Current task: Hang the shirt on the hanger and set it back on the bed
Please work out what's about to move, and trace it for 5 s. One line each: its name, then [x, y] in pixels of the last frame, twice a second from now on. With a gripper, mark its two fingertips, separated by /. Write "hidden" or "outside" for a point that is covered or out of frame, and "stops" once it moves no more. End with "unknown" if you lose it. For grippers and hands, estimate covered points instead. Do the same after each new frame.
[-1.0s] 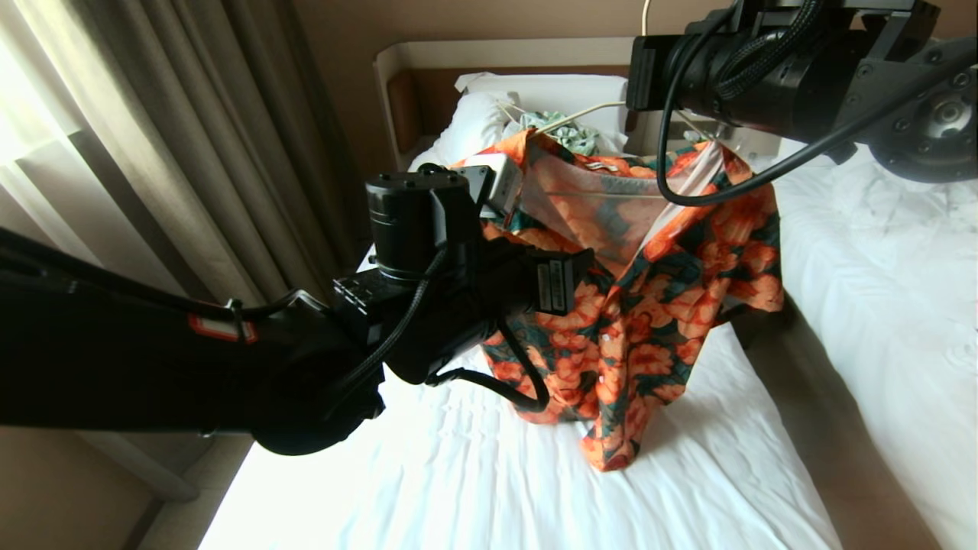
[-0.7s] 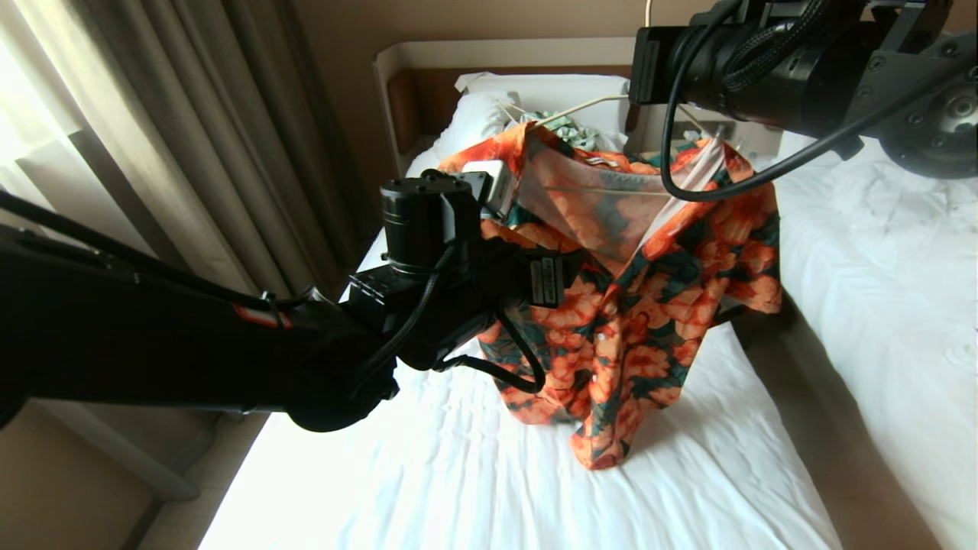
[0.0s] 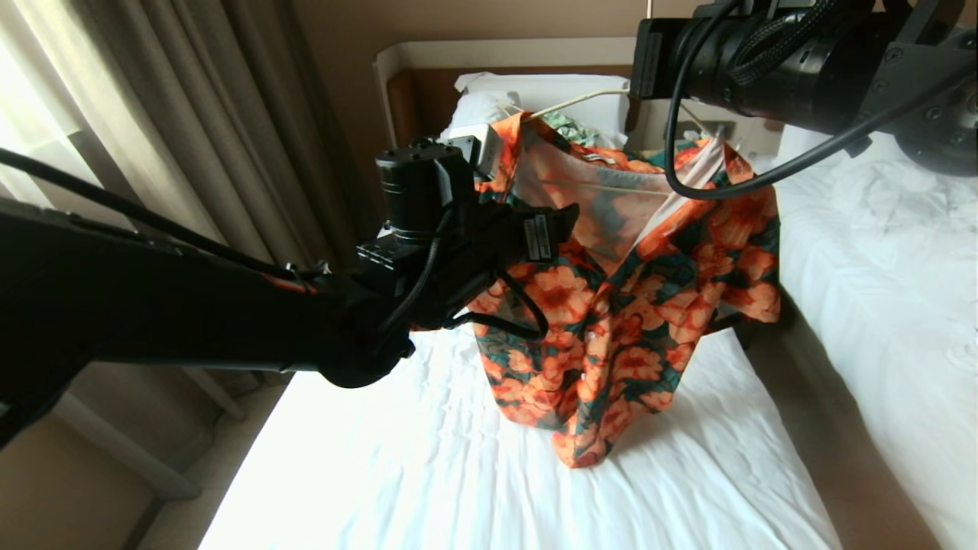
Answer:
orange floral shirt: [608, 281] [602, 279] [547, 252] [520, 268] [543, 302] [592, 349] [607, 396] stops
cream wire hanger: [630, 122] [628, 124] [608, 128] [590, 134] [584, 161] [569, 192] [548, 244] [598, 369] [626, 395] [625, 399] [620, 401]
robot's left gripper: [508, 210]/[575, 211] [527, 204]/[530, 204] [401, 177]/[403, 177] [352, 194]/[354, 194] [361, 233]/[389, 232] [337, 306]/[388, 309] [238, 337]/[240, 337] [166, 341]/[167, 341] [156, 369]/[158, 369] [142, 371]/[144, 371] [112, 389]/[114, 389]
robot's right gripper: [646, 56]/[648, 56] [647, 57]/[648, 57] [664, 66]/[665, 66] [656, 82]/[658, 82] [642, 103]/[643, 103] [627, 124]/[628, 124] [594, 193]/[595, 193] [615, 307]/[616, 307] [651, 339]/[652, 339] [637, 351]/[665, 348] [670, 357]/[694, 354]

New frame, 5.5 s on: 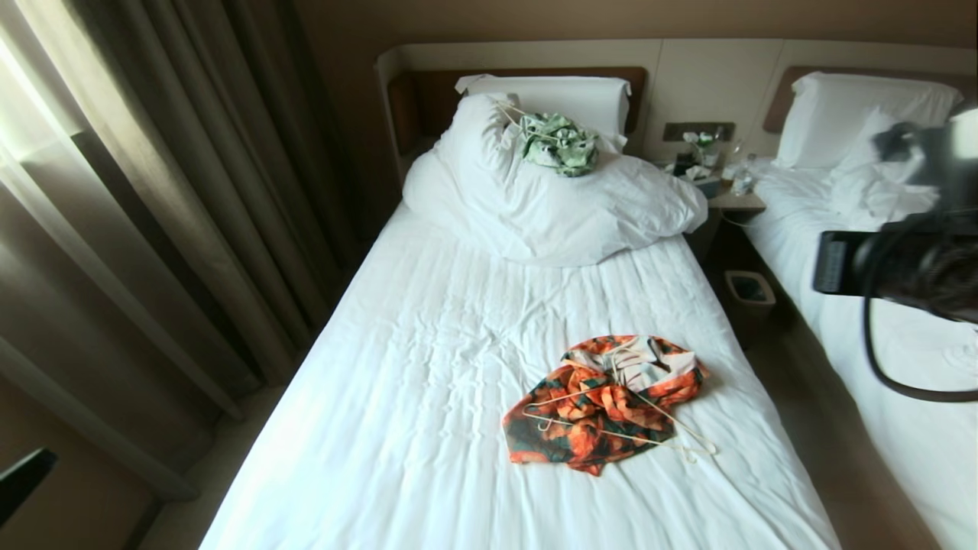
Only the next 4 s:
robot's left gripper: [58, 453]/[59, 453] [2, 521]/[2, 521] outside outside outside outside outside stops
robot's right gripper: [828, 260]/[830, 260] outside outside outside outside outside outside stops

